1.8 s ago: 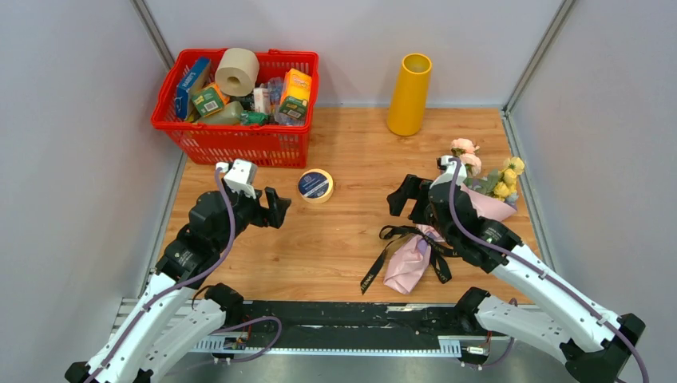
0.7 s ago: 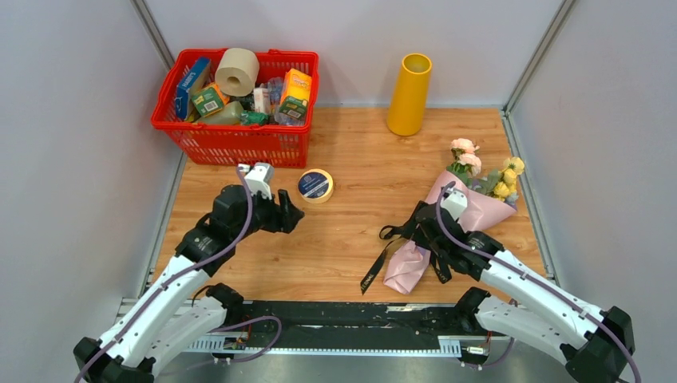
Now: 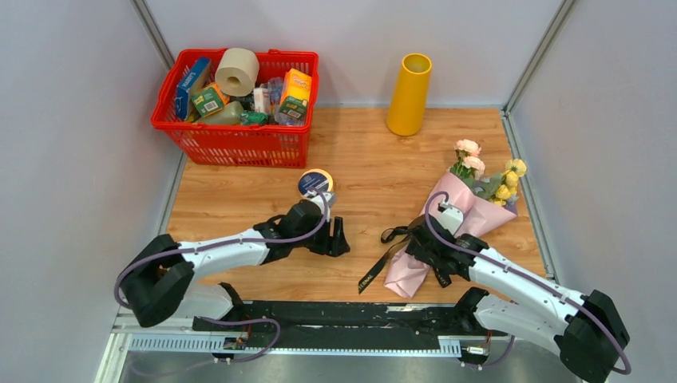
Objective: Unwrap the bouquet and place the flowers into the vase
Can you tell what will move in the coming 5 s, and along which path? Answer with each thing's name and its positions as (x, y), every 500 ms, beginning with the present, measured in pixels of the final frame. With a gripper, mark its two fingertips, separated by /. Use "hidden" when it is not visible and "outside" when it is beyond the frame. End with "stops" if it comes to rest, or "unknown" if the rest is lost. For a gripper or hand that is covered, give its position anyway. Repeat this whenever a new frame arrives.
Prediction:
black ribbon: (409, 248) (409, 250) (409, 250) (404, 248) (397, 246) (380, 240) (372, 228) (351, 216) (337, 215) (340, 216) (347, 216)
pink and purple wrapping paper: (447, 226) (448, 227) (449, 227) (442, 226) (436, 224) (435, 217) stops
pink flower stem: (454, 185) (454, 186) (453, 186) (448, 185) (443, 184) (442, 180) stops
yellow and blue flower bunch: (483, 203) (483, 204) (482, 203) (477, 203) (473, 202) (472, 197) stops
robot's left gripper: (332, 244)/(349, 249) (378, 247)/(392, 255) (388, 253)/(399, 259) (386, 254)/(386, 254) (373, 245)/(373, 245) (352, 234)/(352, 234) (323, 221)/(323, 221) (280, 199)/(280, 199) (244, 195)/(244, 195) (261, 204)/(279, 201) (287, 222)/(303, 221)
robot's right gripper: (409, 248)/(423, 254) (414, 251)/(424, 255) (414, 250)/(424, 254) (412, 249)/(422, 253) (400, 243)/(411, 246) (399, 238)/(409, 240) (398, 237)/(409, 239) (400, 236)/(410, 238) (398, 236)/(409, 239) (392, 218)/(407, 220) (406, 230)/(417, 230)

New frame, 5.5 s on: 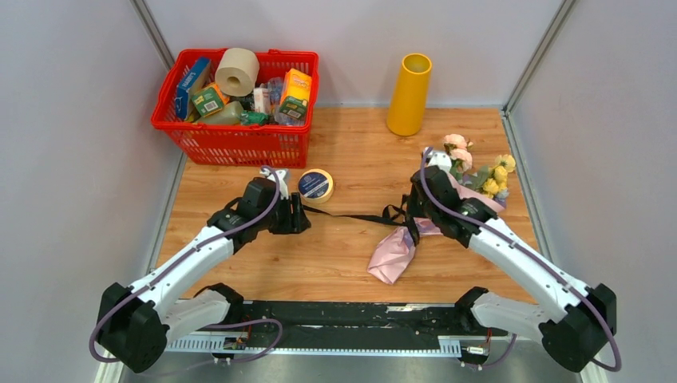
robot's left gripper: (294, 225)/(310, 225) (308, 236)/(321, 236) (311, 239)/(324, 239) (335, 244)/(348, 246) (362, 249)/(373, 251) (374, 254)/(381, 255) (375, 254)/(375, 254) stops
robot's right gripper: (409, 202)/(410, 202) (378, 156)/(387, 158) (397, 203)/(408, 204) (406, 225)/(413, 225) (408, 233)/(414, 233) (408, 231)/(417, 231) (409, 228)/(417, 228) (411, 226)/(413, 226) (413, 214)/(413, 214) (405, 220)/(407, 220) (406, 226)/(412, 225)

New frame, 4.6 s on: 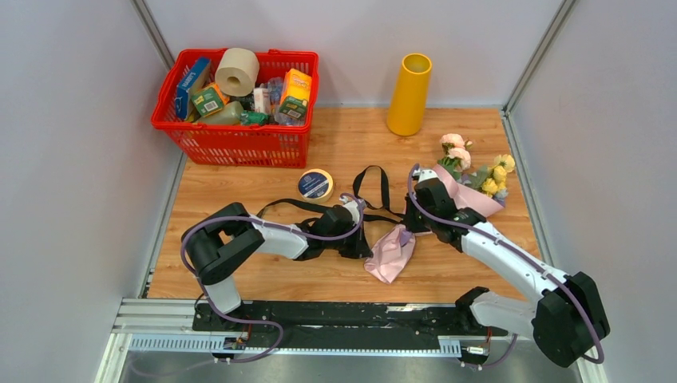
black ribbon: (347, 205) (347, 205) (347, 205) (347, 206) (348, 206) (350, 205) (347, 204) (345, 203) (345, 203) (350, 205) (365, 208)
robot's left gripper: (372, 254)/(372, 254) (372, 255)/(372, 255) (370, 255)/(370, 255) (370, 254)/(370, 254) (369, 253)/(369, 253) (367, 253)/(367, 253) (348, 236)/(362, 239) (357, 236)/(373, 243) (367, 247)/(372, 249) (366, 247)/(366, 247) (362, 247)/(362, 247)
robot's right gripper: (404, 221)/(407, 221) (407, 227)/(412, 226) (407, 230)/(412, 229) (414, 226)/(415, 226) (421, 221)/(421, 221) (435, 211)/(435, 211) (409, 221)/(409, 221) (404, 224)/(404, 224) (405, 225)/(405, 225) (416, 214)/(416, 214) (434, 198)/(434, 198)

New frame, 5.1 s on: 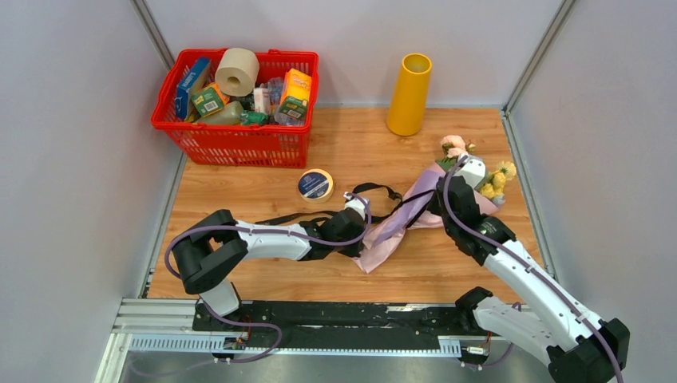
black ribbon: (369, 208) (413, 196) (456, 147) (457, 148) (428, 192) (414, 214) (393, 213) (368, 208) (337, 202) (268, 190) (237, 197)
pink and purple wrapping paper: (425, 212) (424, 213) (424, 214) (420, 215) (416, 214) (413, 212) (410, 210) (407, 208) (404, 206) stops
robot's left gripper: (362, 247)/(362, 247) (361, 248)/(361, 248) (361, 248)/(361, 248) (353, 244)/(360, 247) (356, 202)/(374, 212) (377, 197)/(392, 214) (393, 193)/(398, 198) (376, 178)/(376, 178) (287, 123)/(287, 123) (160, 97)/(160, 97) (128, 87)/(128, 87)
robot's right gripper: (436, 193)/(436, 193) (469, 152)/(469, 152) (530, 62)/(530, 62) (507, 17)/(508, 17) (422, 124)/(422, 124) (395, 160)/(395, 160) (393, 165)/(393, 165) (395, 167)/(400, 163) (400, 168)/(414, 160) (403, 167)/(420, 160) (405, 173)/(423, 167)

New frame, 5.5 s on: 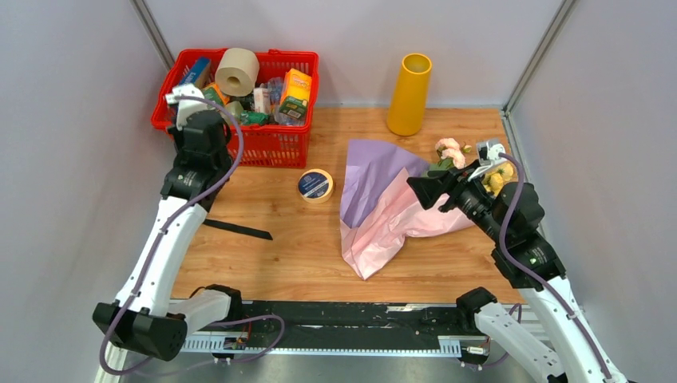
pink and purple wrapping paper: (400, 205) (400, 205) (400, 205) (400, 204) (398, 195) (396, 186) (391, 178) (387, 183) stops
pink flower stem: (432, 178) (432, 178) (432, 178) (431, 177) (427, 169) (423, 162) (416, 154) stops
yellow and blue flower bunch: (470, 197) (470, 197) (470, 197) (469, 196) (466, 189) (463, 183) (455, 176) stops
robot's left gripper: (176, 137)/(176, 137) (188, 212)/(197, 204) (211, 210)/(228, 195) (302, 199)/(320, 199) (337, 216)/(347, 219) (336, 191)/(336, 191) (328, 174)/(328, 174) (325, 159)/(335, 161) (344, 170)/(355, 176) (350, 175)/(360, 180) (355, 185)/(358, 187)
robot's right gripper: (408, 178)/(427, 172) (408, 184)/(428, 185) (411, 206)/(428, 215) (415, 218)/(431, 229) (416, 220)/(431, 230) (418, 213)/(431, 222) (413, 199)/(427, 206) (414, 186)/(429, 191) (413, 179)/(429, 180) (415, 176)/(432, 176) (416, 170)/(433, 169)

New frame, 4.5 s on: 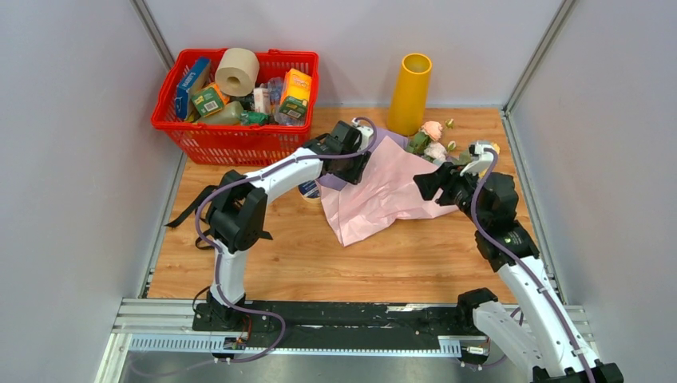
pink and purple wrapping paper: (385, 186) (385, 187) (386, 188) (387, 188) (386, 188) (386, 188) (386, 188) (386, 188) (386, 189) (394, 207) (397, 212)
robot's left gripper: (350, 175)/(360, 180) (355, 186)/(358, 187) (362, 193)/(362, 193) (372, 208)/(372, 208) (365, 199)/(373, 205) (338, 175)/(353, 182) (349, 186)/(360, 191) (356, 197)/(356, 197) (393, 228)/(393, 228) (396, 266)/(396, 266) (385, 263)/(390, 268)
robot's right gripper: (415, 176)/(432, 176) (416, 170)/(433, 169) (416, 171)/(433, 170) (416, 170)/(434, 170) (418, 166)/(436, 168) (422, 166)/(440, 167) (421, 167)/(439, 169) (420, 167)/(438, 169) (416, 165)/(441, 170) (412, 170)/(435, 178) (411, 215)/(428, 227)

